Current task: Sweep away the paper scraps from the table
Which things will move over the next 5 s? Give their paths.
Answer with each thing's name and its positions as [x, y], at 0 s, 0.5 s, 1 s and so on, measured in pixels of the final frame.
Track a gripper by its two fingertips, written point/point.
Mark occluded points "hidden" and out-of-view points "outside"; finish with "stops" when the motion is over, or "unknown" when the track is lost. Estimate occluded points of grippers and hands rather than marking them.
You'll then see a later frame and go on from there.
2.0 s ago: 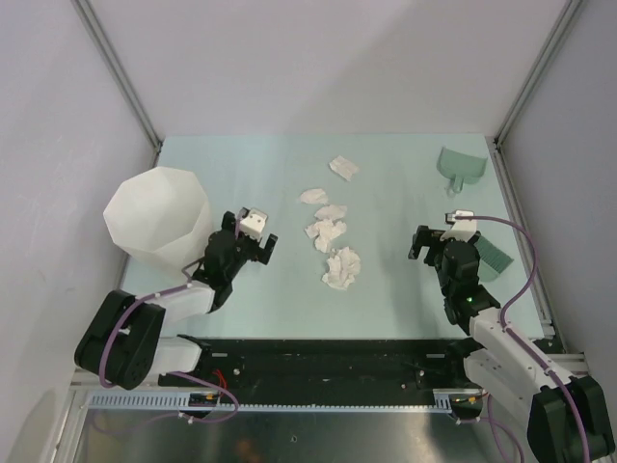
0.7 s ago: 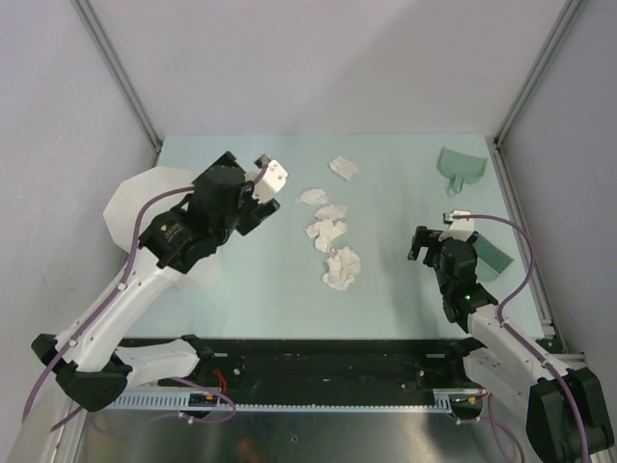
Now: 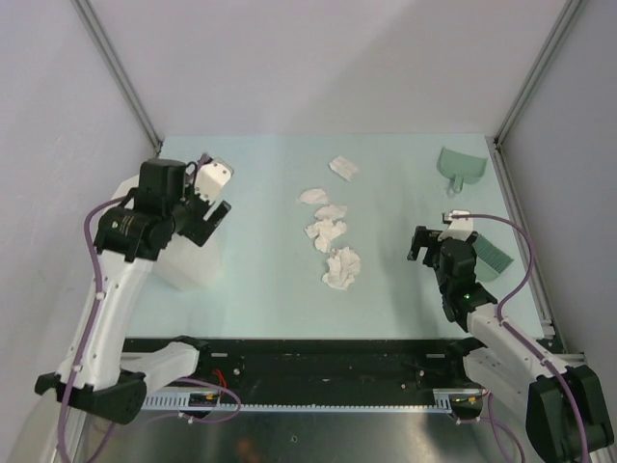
white faceted bin: [166, 226] [183, 197] [207, 175] [213, 156] stops
green dustpan: [461, 169] [461, 169] [461, 169] [461, 169] [461, 169] [461, 169] [462, 169] [454, 165] [364, 158] [277, 234] [268, 250]
robot's left gripper: [177, 202]/[207, 225] [214, 220]/[214, 220] [236, 169]/[236, 169] [233, 147]/[252, 165] [236, 125]/[261, 151] [252, 189]/[270, 220] [252, 196]/[270, 226] [248, 195]/[266, 225] [223, 181]/[249, 208] [209, 183]/[237, 208] [210, 188]/[238, 213]
robot's right gripper: [415, 237]/[448, 240] [415, 237]/[448, 241] [414, 237]/[447, 240] [414, 236]/[447, 240] [468, 153]/[500, 165] [460, 156]/[490, 166] [447, 183]/[466, 189] [457, 190]/[462, 192] [357, 193]/[364, 193] [293, 270]/[300, 269] [282, 280]/[288, 279]

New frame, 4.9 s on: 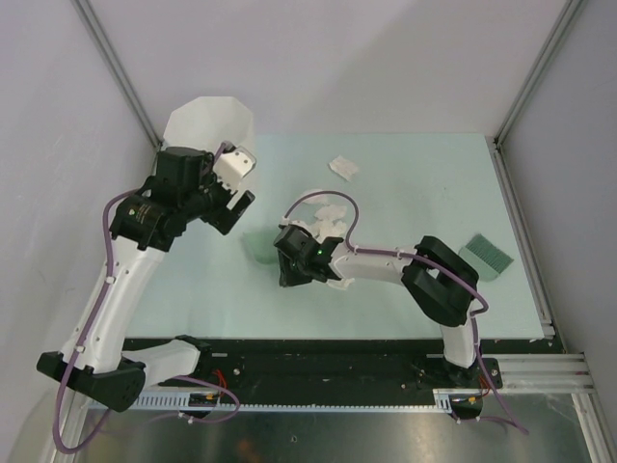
green hand brush: [482, 260] [482, 260] [482, 260] [482, 260] [482, 260] [482, 260] [479, 256] [440, 230] [367, 237] [344, 243] [345, 244]
twisted paper scrap: [320, 235] [320, 235] [320, 235] [320, 235] [320, 235] [320, 235] [320, 235] [320, 235] [309, 236] [298, 236] [296, 237]
robot's left gripper: [209, 187]/[237, 212] [210, 188]/[237, 213] [208, 189]/[236, 213] [207, 188]/[235, 213] [211, 189]/[238, 214] [216, 190]/[242, 215] [218, 191]/[244, 216] [236, 194]/[258, 221] [289, 194]/[289, 231] [287, 164]/[293, 201] [280, 179]/[289, 214]
robot's right gripper: [284, 282]/[290, 281] [275, 277]/[292, 275] [234, 283]/[253, 278] [252, 274]/[278, 260] [415, 231]/[447, 247] [459, 272]/[478, 295] [461, 278]/[463, 280] [434, 255]/[435, 256] [367, 234]/[367, 234] [355, 237]/[379, 239] [343, 256]/[359, 256]

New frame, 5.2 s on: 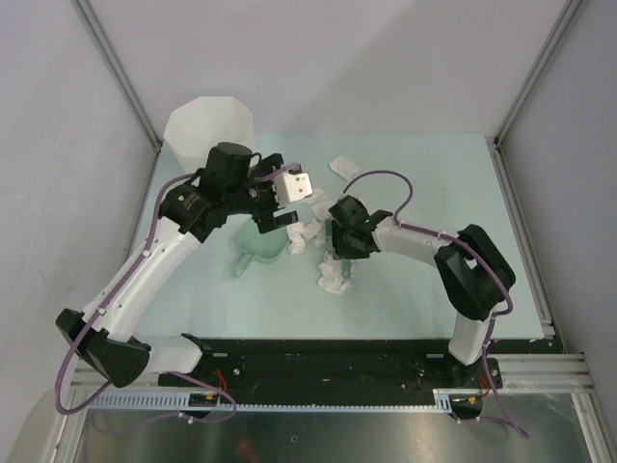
green hand brush: [345, 245] [342, 241] [343, 233] [349, 229] [349, 226] [344, 227] [344, 228] [352, 235] [356, 239] [375, 230] [401, 223]
robot's left gripper: [280, 180]/[290, 216] [281, 181]/[291, 217] [289, 189]/[295, 225] [332, 191]/[320, 225] [334, 193]/[318, 223] [328, 221]/[328, 221] [332, 224]/[332, 224] [335, 242]/[335, 243] [336, 251]/[336, 252] [319, 204]/[332, 237] [245, 233]/[266, 257]
robot's right gripper: [337, 257]/[352, 256] [344, 258]/[348, 258] [349, 241]/[353, 241] [345, 248]/[349, 248] [350, 241]/[354, 242] [350, 238]/[354, 239] [391, 215]/[418, 202] [371, 226]/[382, 208] [351, 223]/[351, 221] [385, 189]/[386, 188] [407, 193]/[408, 193]

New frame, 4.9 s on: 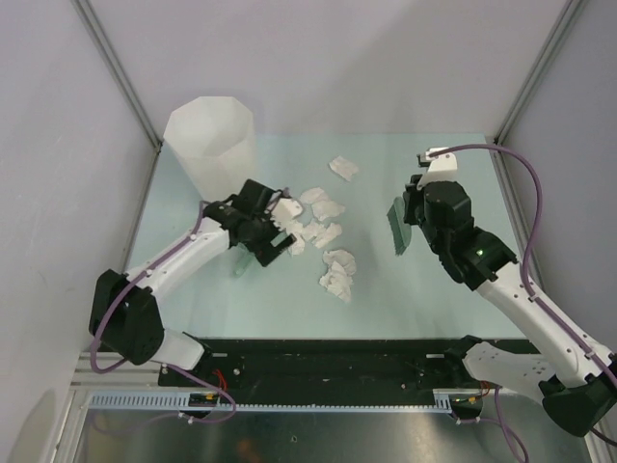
green dustpan: [261, 244] [261, 244] [270, 250] [256, 264] [259, 276] [263, 274] [265, 274] [266, 271] [269, 242] [262, 181] [215, 102]
green hand brush: [401, 223] [396, 226] [393, 229] [371, 241] [350, 243] [318, 237] [306, 237] [306, 240] [320, 236] [334, 226] [344, 228]
twisted paper scrap: [296, 237] [296, 237] [318, 265] [322, 263] [317, 254] [315, 255] [300, 261] [285, 264] [282, 241] [270, 186] [229, 109]
robot's left gripper: [253, 233]/[272, 258] [230, 254]/[250, 273] [245, 270]/[245, 270] [223, 272]/[224, 273] [228, 287]/[229, 289] [233, 283]/[234, 286] [234, 284]/[236, 286] [237, 283]/[238, 286] [239, 275]/[240, 278] [245, 219]/[247, 222] [200, 142]/[204, 144]
robot's right gripper: [407, 193]/[409, 193] [402, 196]/[404, 196] [401, 200]/[402, 200] [371, 222]/[372, 222] [349, 216]/[350, 216] [312, 209]/[314, 208] [282, 229]/[283, 229] [299, 209]/[300, 209] [319, 206]/[320, 206] [335, 185]/[336, 185] [348, 200]/[349, 200]

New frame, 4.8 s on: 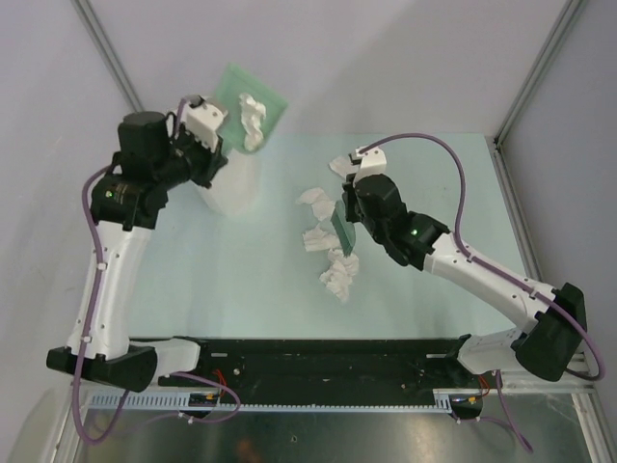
green dustpan: [241, 114] [158, 76] [144, 72] [160, 93] [180, 80] [230, 198] [254, 282] [256, 294] [272, 282] [288, 271] [285, 207]
green hand brush: [344, 226] [345, 233] [340, 237] [341, 236] [353, 241] [345, 264] [339, 273] [357, 280] [361, 266] [364, 253] [393, 245]
large crumpled paper scrap: [339, 275] [339, 275] [339, 275] [339, 275] [338, 275] [326, 279] [317, 282] [317, 282] [313, 269] [309, 257] [294, 190]
twisted paper scrap: [252, 122] [179, 82] hidden hidden hidden hidden hidden hidden hidden hidden hidden
robot's left gripper: [221, 155]/[225, 158] [142, 127]/[146, 129] [123, 106]/[126, 110] [136, 112]/[137, 116] [146, 110]/[149, 114] [233, 225]/[235, 228] [220, 286]/[221, 290] [226, 295]/[226, 298] [238, 295]/[239, 298] [254, 283]/[255, 287] [252, 231]/[254, 235]
robot's right gripper: [346, 195]/[348, 195] [346, 202]/[348, 202] [341, 207]/[342, 206] [340, 207]/[341, 206] [351, 211]/[352, 211] [349, 245]/[350, 245] [335, 245]/[336, 245] [356, 250]/[357, 249] [309, 256]/[310, 255] [358, 228]/[359, 228] [410, 221]/[411, 221]

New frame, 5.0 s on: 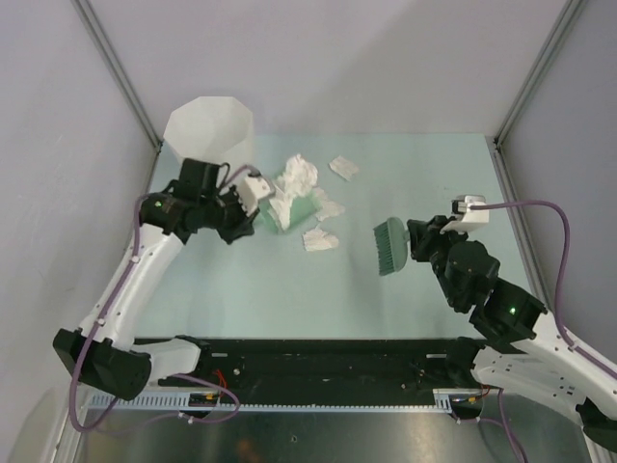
green dustpan: [284, 205] [231, 118] [167, 92] [169, 108] [172, 98] [170, 82] [203, 113] [252, 188] [273, 250] [289, 279] [293, 281]
green hand brush: [394, 245] [392, 252] [389, 254] [388, 255] [385, 254] [361, 250] [337, 237] [333, 237] [353, 250] [392, 254] [354, 260]
large crumpled paper scrap: [293, 188] [238, 107] [185, 97] [178, 111] hidden hidden hidden hidden hidden hidden hidden
folded paper scrap: [319, 238] [319, 238] [319, 238] [319, 238] [319, 238] [319, 238] [319, 239] [323, 244] [349, 265] [356, 271] [330, 273]
robot's left gripper: [251, 227]/[253, 230] [206, 153]/[209, 156] [142, 133]/[147, 136] [145, 136]/[147, 140] [143, 116]/[144, 119] [141, 93]/[144, 97] [178, 146]/[182, 149] [221, 217]/[223, 220] [241, 266]/[242, 269] [259, 285]/[260, 288] [262, 285]/[263, 288]
robot's right gripper: [411, 221]/[412, 221] [405, 226]/[406, 226] [401, 227]/[403, 227] [400, 228]/[401, 228] [400, 228]/[402, 228] [377, 226]/[378, 226] [335, 203]/[336, 203] [337, 209]/[338, 209] [358, 225]/[359, 225] [398, 218]/[400, 218] [358, 235]/[359, 235]

